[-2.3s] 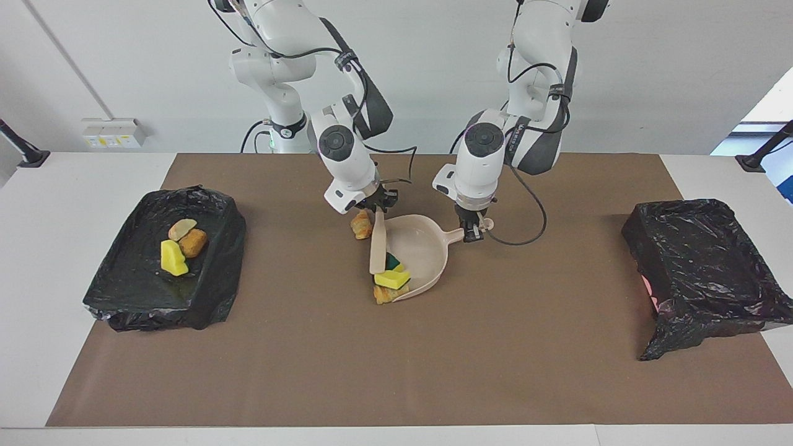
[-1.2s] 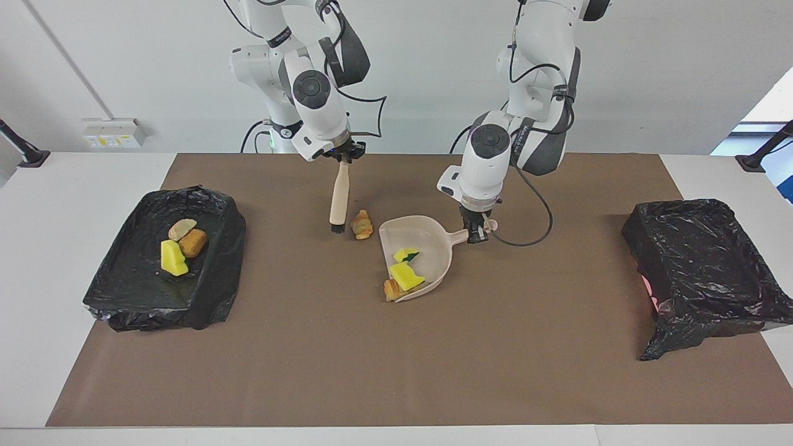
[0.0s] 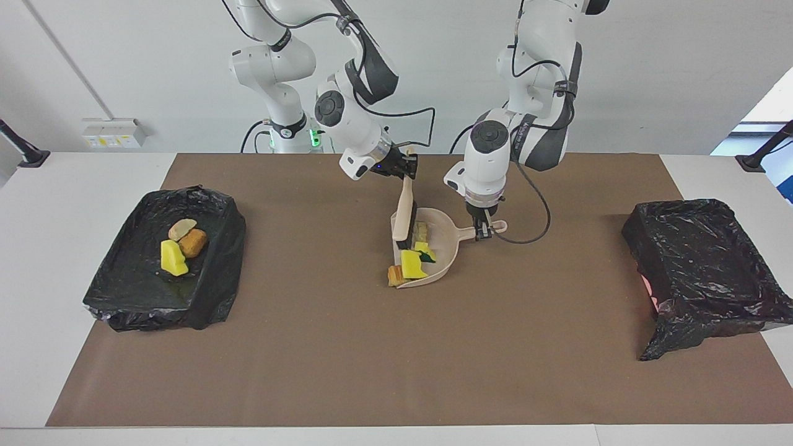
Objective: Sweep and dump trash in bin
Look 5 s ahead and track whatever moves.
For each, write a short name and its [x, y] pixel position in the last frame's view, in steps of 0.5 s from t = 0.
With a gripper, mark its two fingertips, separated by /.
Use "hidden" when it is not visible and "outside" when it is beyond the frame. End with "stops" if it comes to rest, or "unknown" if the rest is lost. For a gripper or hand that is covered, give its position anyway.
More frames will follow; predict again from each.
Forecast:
beige hand brush: [404, 211] [390, 208] [354, 210] [349, 198] [370, 181] [383, 179] [394, 178] stops
beige dustpan: [430, 245] [430, 245] [432, 246] [434, 248] [447, 251] [504, 251] [580, 241] [640, 229] [692, 218] [747, 223] [759, 226]
golden pastry piece: [419, 232] [431, 233] [431, 234] [433, 236] [446, 238] [501, 238] [573, 227] [629, 215] [679, 204] [732, 208] [700, 218]
crusty bread chunk: [395, 275] [396, 274] [399, 277] [401, 280] [413, 283] [473, 284] [562, 275] [636, 261] [698, 249] [753, 255] [727, 256]
large yellow sponge piece: [413, 264] [414, 263] [417, 266] [419, 269] [431, 272] [494, 272] [583, 262] [657, 248] [719, 234] [771, 239] [734, 262]
small yellow-green sponge piece: [424, 251] [423, 251] [425, 253] [427, 254] [440, 257] [499, 256] [579, 244] [642, 232] [697, 222] [750, 225] [729, 230]
robot's left gripper: [477, 230]/[479, 240] [477, 230]/[480, 239] [479, 230]/[482, 240] [480, 230]/[483, 240] [493, 236]/[496, 246] [554, 239]/[558, 250] [630, 229]/[637, 240] [691, 209]/[701, 220] [734, 197]/[747, 207] outside outside
robot's right gripper: [404, 178]/[412, 177] [387, 170]/[396, 169] [328, 182]/[338, 181] [339, 161]/[348, 160] [359, 153]/[367, 152] [384, 151]/[392, 150] [389, 149]/[397, 148] [391, 156]/[398, 155] [386, 157]/[406, 156] [367, 174]/[398, 174] [340, 200]/[374, 202]

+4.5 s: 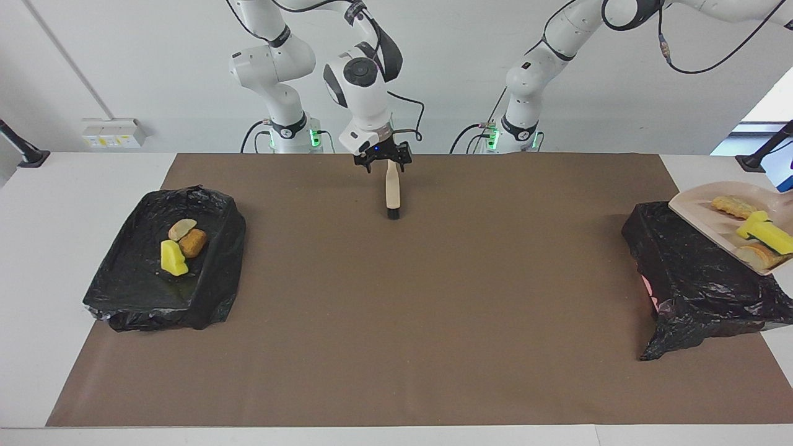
beige dustpan: [746, 223] [758, 225] [771, 228] [758, 233] [697, 259] [598, 295] [506, 308] [447, 303] [411, 303] [394, 307] [393, 306]
golden pastry piece: [735, 207] [703, 217] [672, 228] [664, 225] stops
crusty bread chunk: [756, 255] [730, 256] [704, 256] [696, 256] hidden [696, 259] stops
large yellow sponge piece: [774, 237] [738, 260] [701, 284] [696, 285] hidden [698, 289] stops
small yellow-green sponge piece: [752, 224] [731, 230] [710, 235] [701, 237] hidden [699, 235] stops
robot's left gripper: outside outside outside outside [774, 215]/[787, 227] [652, 247]/[664, 258] [535, 248]/[548, 255] [451, 242]/[464, 245] [412, 244]/[425, 245] [390, 255]/[402, 256] [387, 258]/[404, 258]
robot's right gripper: [371, 172]/[401, 171] [341, 200]/[375, 201] [316, 176]/[354, 180] [280, 151]/[321, 156] [206, 130]/[249, 135] [178, 128]/[220, 133] stops

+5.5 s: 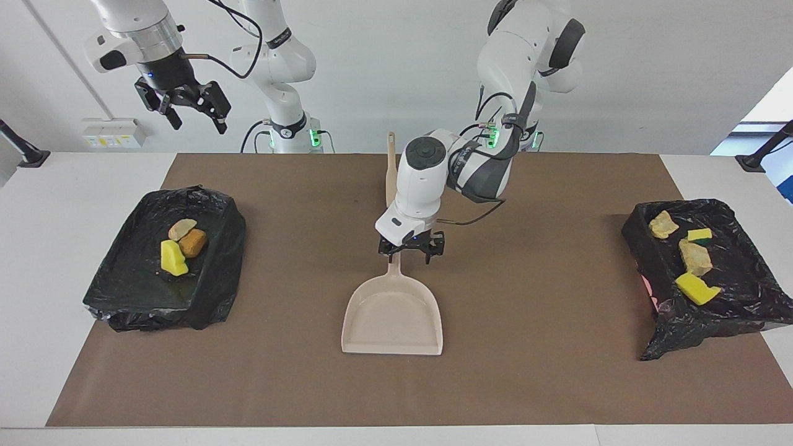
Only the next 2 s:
robot's left gripper: [393, 261]/[426, 262] [465, 245]/[504, 248] [535, 185]/[579, 189] [573, 142]/[619, 146] [583, 137]/[629, 142]

